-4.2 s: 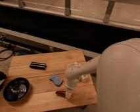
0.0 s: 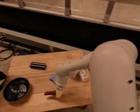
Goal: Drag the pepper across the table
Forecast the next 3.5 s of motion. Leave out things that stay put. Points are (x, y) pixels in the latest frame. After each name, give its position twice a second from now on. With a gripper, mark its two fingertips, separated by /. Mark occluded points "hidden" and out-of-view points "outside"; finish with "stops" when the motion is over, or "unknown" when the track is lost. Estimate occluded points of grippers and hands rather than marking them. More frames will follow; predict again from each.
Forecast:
dark red pepper: (53, 93) (57, 95) (54, 94) (60, 93) (70, 92) (81, 91) (79, 90) (80, 90)
robot's right gripper: (56, 96)/(56, 94) (62, 99)/(62, 97) (59, 98)/(59, 95) (62, 98)/(62, 95) (73, 96)/(74, 94) (85, 96)/(86, 94) (83, 95)/(84, 93) (83, 95)/(84, 93)

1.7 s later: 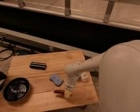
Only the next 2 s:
dark red pepper: (62, 93) (76, 92) (80, 91) stops
robot's right gripper: (65, 97)/(65, 94) (79, 96)/(80, 94) (85, 97)/(86, 95) (83, 95)/(84, 93) (83, 95)/(84, 93)

